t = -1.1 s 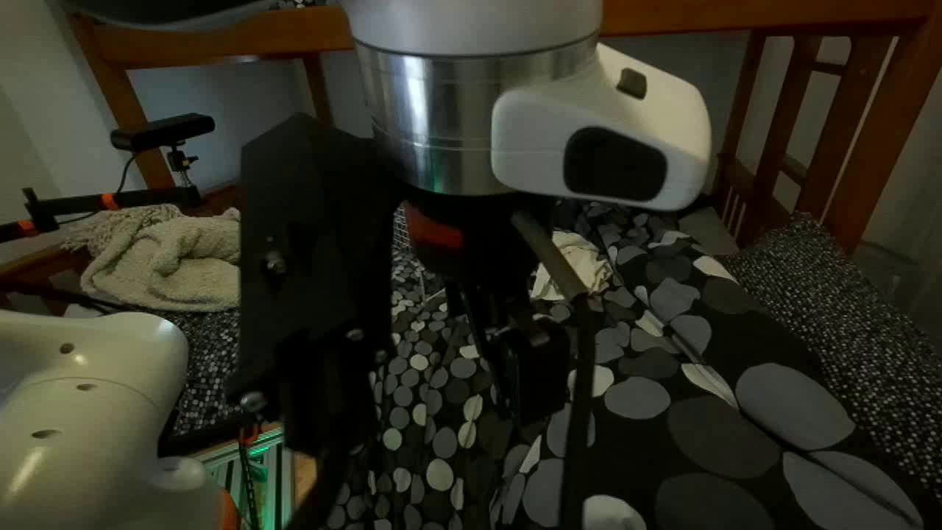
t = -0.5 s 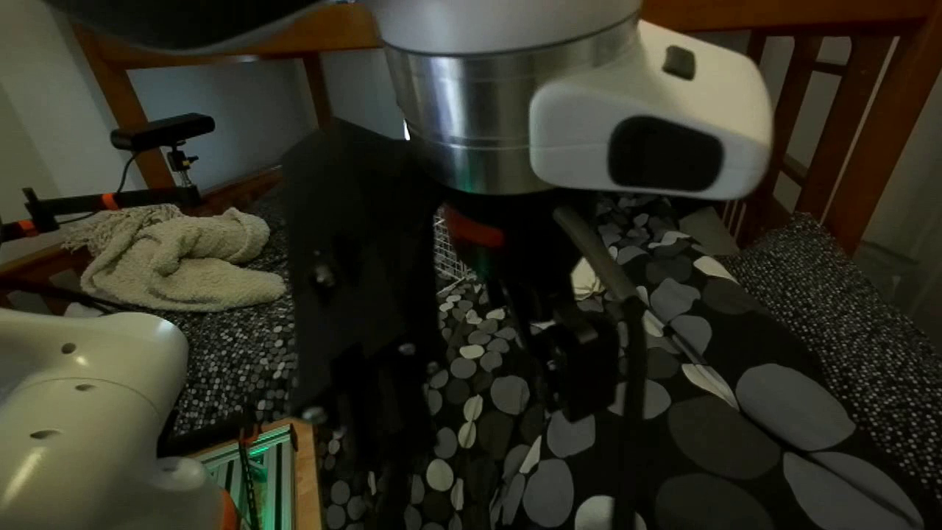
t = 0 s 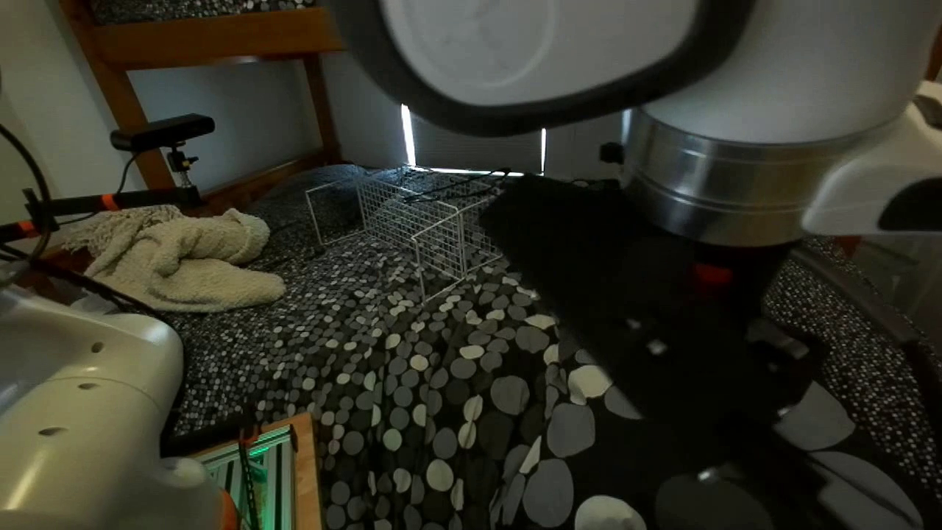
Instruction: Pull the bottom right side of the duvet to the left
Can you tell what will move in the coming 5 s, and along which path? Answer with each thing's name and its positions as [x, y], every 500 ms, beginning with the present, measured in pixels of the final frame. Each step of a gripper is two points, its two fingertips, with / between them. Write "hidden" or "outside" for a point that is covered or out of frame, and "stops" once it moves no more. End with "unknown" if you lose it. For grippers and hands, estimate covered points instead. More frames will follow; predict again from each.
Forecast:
black polka-dot duvet: [542, 362] [542, 362] [542, 362] [542, 362] [542, 362] [542, 362] [542, 362] [538, 361] [519, 354] [491, 346] [463, 339]
gripper: [712, 403]/[626, 318] [840, 414]/[728, 352] [886, 449]/[767, 386] outside/[852, 431] outside/[877, 462] [873, 445]/[796, 425] [849, 452]/[815, 440] [818, 424]/[816, 423] [706, 281]/[705, 280] [677, 262]/[676, 262] [597, 203]/[596, 203]

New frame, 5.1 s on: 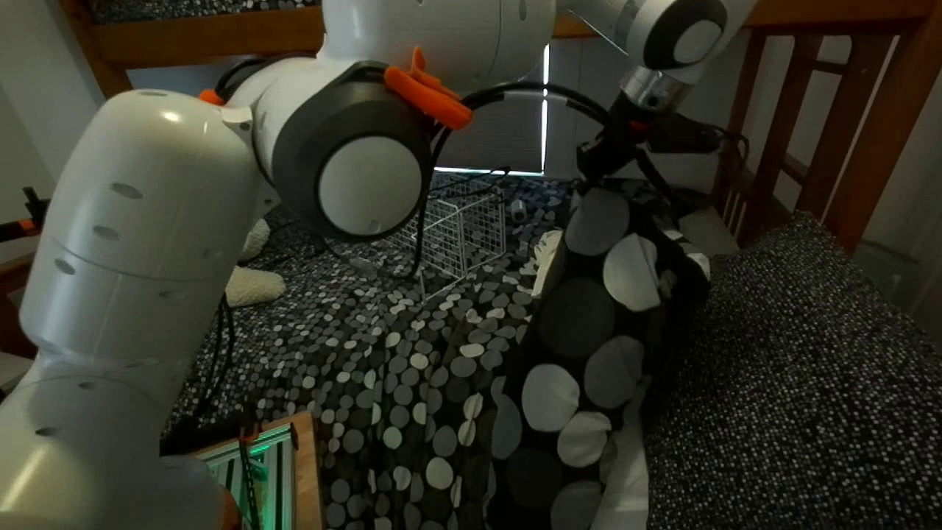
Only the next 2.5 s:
black polka-dot duvet: [459, 339] [448, 333] [442, 333] [435, 333] stops
gripper: [582, 195]/[581, 195] [548, 178]/[548, 178] [481, 180]/[480, 180] [449, 188]/[449, 188] [466, 178]/[460, 180] [511, 185]/[490, 182]

